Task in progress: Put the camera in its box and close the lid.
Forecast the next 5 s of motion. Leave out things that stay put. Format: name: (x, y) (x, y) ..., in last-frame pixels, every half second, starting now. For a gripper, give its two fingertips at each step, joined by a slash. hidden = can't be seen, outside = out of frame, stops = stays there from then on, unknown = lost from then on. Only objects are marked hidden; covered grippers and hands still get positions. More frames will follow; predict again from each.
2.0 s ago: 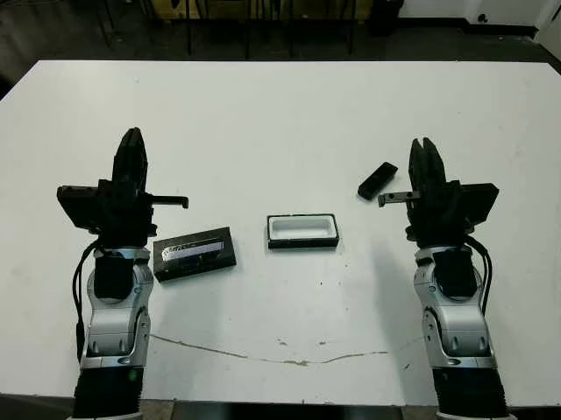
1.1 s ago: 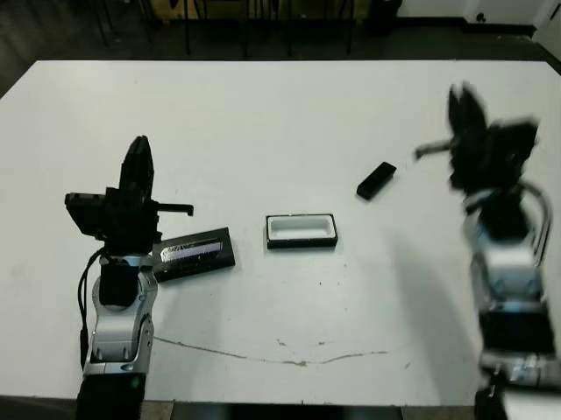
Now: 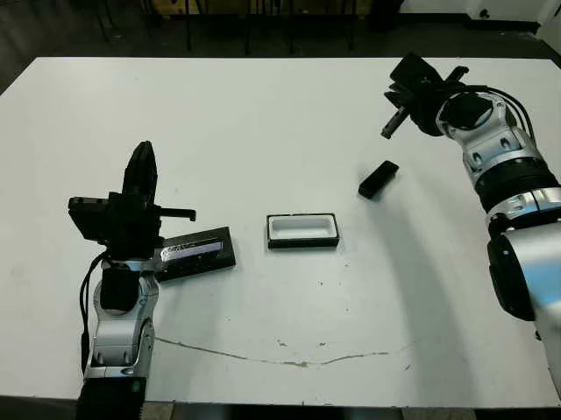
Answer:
small black camera: (378, 180) (378, 180) (378, 180) (378, 180) (379, 182) (387, 188) (396, 199) (404, 210) (401, 218) (394, 224) (391, 227)
left gripper: (143, 142)/(149, 141) (148, 146)/(154, 145) (150, 156)/(156, 155) (157, 163)/(163, 163) (162, 170)/(168, 169) (159, 172)/(165, 171) (155, 171)/(161, 170) (151, 170)/(158, 169) (152, 168)/(158, 167) stops
right gripper: (385, 94)/(390, 86) (377, 116)/(382, 108) (371, 142)/(376, 135) (367, 156)/(373, 149) (369, 162)/(374, 156) (373, 170)/(377, 163) (392, 184)/(395, 177) (411, 198)/(414, 191) (410, 209)/(411, 202) (404, 221)/(403, 213) (413, 219)/(415, 212)

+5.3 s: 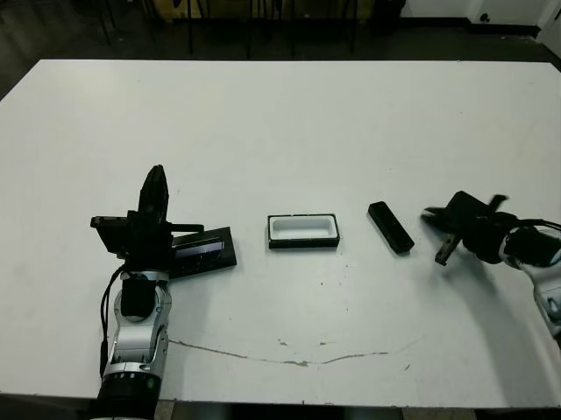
small black camera: (390, 228) (390, 228) (390, 228) (390, 228) (390, 228) (390, 228) (390, 228) (390, 228) (391, 228) (383, 220) (364, 201)
right gripper: (421, 216)/(425, 209) (440, 193)/(448, 189) (425, 207)/(437, 203) (400, 221)/(440, 207) (391, 227)/(439, 211) (382, 233)/(438, 215) (377, 237)/(433, 218) (379, 236)/(422, 220) (381, 234)/(411, 223) (376, 227)/(396, 215) (361, 210)/(373, 193)

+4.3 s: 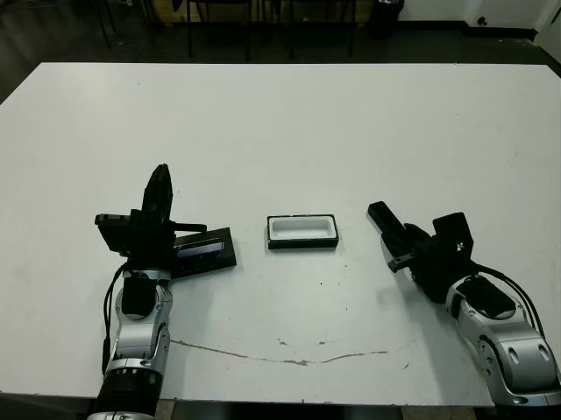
small black camera: (391, 228) (372, 209) (352, 190) (333, 171) (320, 193) (313, 215) (309, 223) (301, 227) stops
right gripper: (382, 234)/(405, 224) (367, 216)/(382, 202) (352, 199)/(359, 179) (337, 182)/(337, 157) (327, 203)/(323, 177) (323, 223)/(317, 199) (318, 231)/(313, 208) (310, 234)/(305, 211) (311, 232)/(302, 207) (329, 208)/(324, 157) (327, 187)/(338, 143)

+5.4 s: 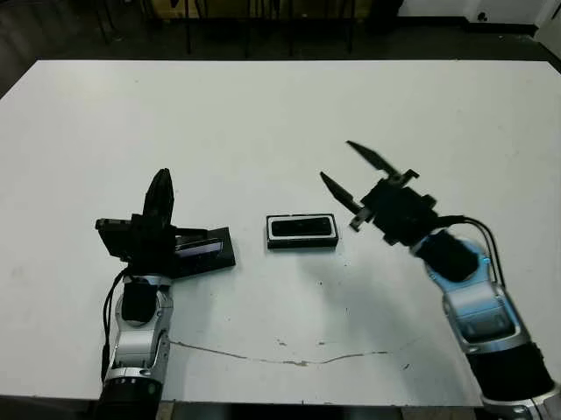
left gripper: (162, 170)/(168, 169) (162, 171)/(168, 170) (162, 171)/(168, 170) (162, 171)/(168, 171) (151, 171)/(157, 170) (131, 140)/(153, 161) (172, 166)/(185, 214) (193, 199)/(198, 258) (192, 215)/(197, 273) (188, 221)/(195, 277) (186, 225)/(192, 279)
right gripper: (320, 172)/(346, 141) (318, 197)/(333, 176) (315, 222)/(320, 211) (346, 199)/(351, 191) (392, 164)/(400, 159) (395, 168)/(403, 164) (394, 166)/(402, 162) (394, 171)/(401, 167) (394, 173)/(401, 169) stops

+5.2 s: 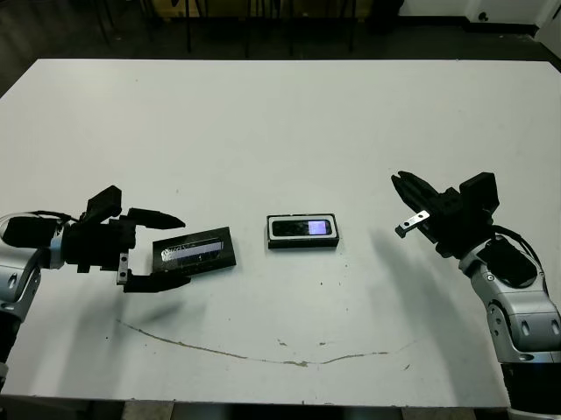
black box lid: (195, 254) (195, 254) (195, 254) (195, 253) (197, 249) (223, 222) (249, 194) (267, 199) (283, 213) (287, 219) (290, 223)
left gripper: (186, 226)/(191, 280) (185, 229)/(190, 281) (182, 233)/(188, 278) (179, 235)/(186, 272) (176, 235)/(188, 269) (201, 209)/(212, 241) (226, 183)/(237, 214) (244, 188)/(255, 217) (260, 200)/(271, 229) (265, 206)/(275, 236) (267, 211)/(275, 242)

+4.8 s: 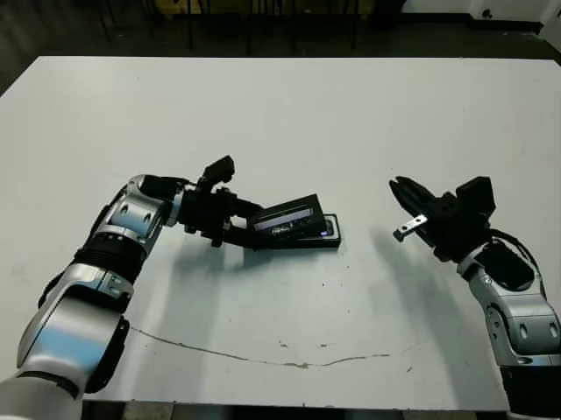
black box lid: (288, 222) (294, 223) (308, 225) (311, 230) (309, 230) (307, 230) stops
left gripper: (265, 210)/(272, 241) (271, 212)/(280, 242) (287, 213)/(297, 241) (292, 213)/(301, 247) (296, 212)/(299, 253) (271, 212)/(273, 257) (238, 213)/(241, 262) (208, 170)/(229, 214) (235, 126)/(272, 150) (307, 176)/(322, 183) (319, 203)/(325, 205)
right gripper: (389, 181)/(396, 177) (389, 182)/(396, 178) (390, 186)/(397, 182) (391, 186)/(398, 182) (392, 186)/(399, 182) (390, 186)/(398, 182) (389, 186)/(396, 181) (388, 185)/(396, 181) (397, 184)/(404, 180) (412, 183)/(420, 180) (416, 182)/(424, 179)

